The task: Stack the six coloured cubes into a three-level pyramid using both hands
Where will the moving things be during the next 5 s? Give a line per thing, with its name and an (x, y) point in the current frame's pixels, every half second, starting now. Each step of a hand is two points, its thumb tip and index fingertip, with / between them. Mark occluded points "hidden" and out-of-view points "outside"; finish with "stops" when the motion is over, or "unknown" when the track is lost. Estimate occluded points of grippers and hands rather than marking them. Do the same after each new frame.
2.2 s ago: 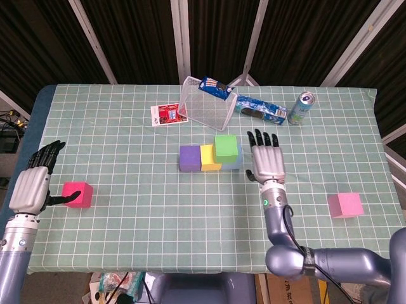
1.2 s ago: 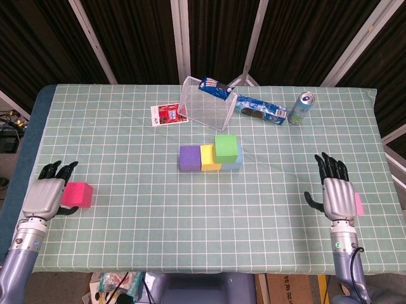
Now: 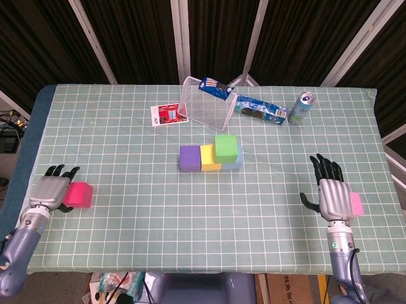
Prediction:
red cube: (77, 194) (78, 196) (85, 189) (115, 168) (163, 155) (183, 150) (189, 148) (193, 147) (198, 148) stops
left robot hand: (72, 208)/(79, 168) (78, 208)/(85, 168) (84, 201)/(91, 159) (114, 180)/(122, 137) (163, 167)/(172, 122) (186, 160)/(196, 116) (192, 157)/(201, 115) (195, 156)/(203, 115) (200, 158)/(209, 117) stops

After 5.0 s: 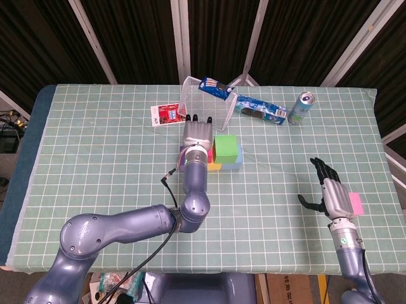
left robot hand: (203, 158)/(210, 118) (205, 158)/(212, 118) (206, 158)/(213, 118) (207, 158)/(214, 118) (203, 158)/(211, 120) (196, 157)/(202, 121) stops

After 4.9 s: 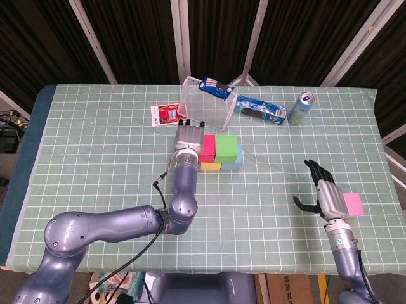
left robot hand: (194, 158)/(202, 122) (195, 160)/(204, 123) (196, 160)/(205, 124) (195, 160)/(204, 124) (195, 160)/(204, 124) (188, 160)/(196, 121) (168, 165)/(170, 122) (149, 174)/(149, 132) (151, 184)/(153, 143) (150, 189)/(152, 145) (124, 196)/(119, 149)
right robot hand: (294, 198)/(305, 161) (293, 198)/(304, 161) (293, 198)/(304, 162) (293, 198)/(304, 162) (293, 198)/(304, 162) (292, 199)/(303, 162) (291, 200)/(301, 163) (289, 202)/(298, 165) (290, 203)/(299, 166) (294, 202)/(302, 165) (306, 206)/(312, 169)

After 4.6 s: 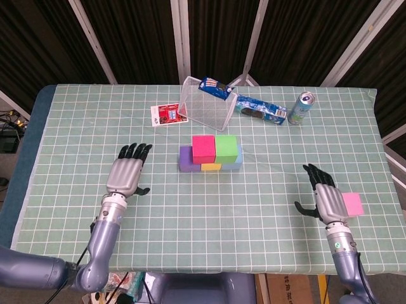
light pink cube: (345, 205) (345, 205) (345, 205) (345, 205) (345, 205) (340, 201) (327, 187) (293, 154) (239, 141) (218, 135) (218, 136)
left robot hand: (149, 189)/(152, 145) (118, 197)/(111, 150) (106, 203)/(99, 154) (107, 206)/(99, 156) (108, 205)/(101, 155) (108, 204)/(100, 155) (106, 203)/(97, 153) (97, 198)/(86, 147) (88, 194)/(75, 142) stops
right robot hand: (296, 202)/(303, 165) (308, 207)/(314, 170) (330, 212)/(334, 174) (341, 218)/(340, 180) (344, 218)/(342, 182) (341, 214)/(339, 177) (329, 200)/(326, 160) (297, 167)/(289, 123) (242, 153)/(230, 110) (220, 148)/(217, 105) (219, 149)/(222, 105)

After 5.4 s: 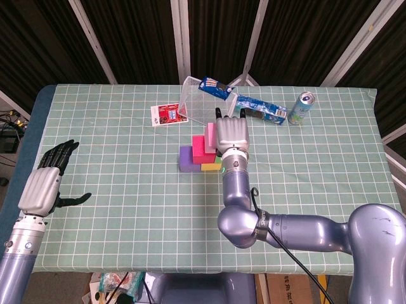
robot's right hand: (224, 138) (222, 142) (221, 138) (222, 139) (223, 140) (223, 140) (221, 139) (219, 135) (219, 134) (220, 134) (220, 129)

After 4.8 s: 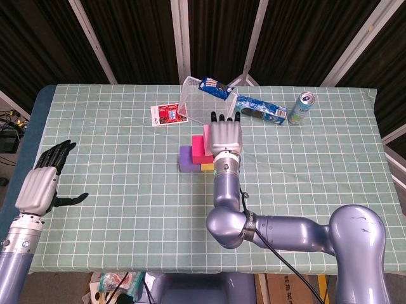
right robot hand: (216, 156)/(213, 112) (216, 156)/(214, 113) (222, 154)/(221, 109) (223, 156)/(223, 114) (223, 156)/(223, 115) (223, 156)/(223, 117) (223, 156)/(222, 119) (223, 157)/(222, 120) (223, 157)/(221, 117) (224, 158)/(222, 114) (236, 160)/(232, 113)

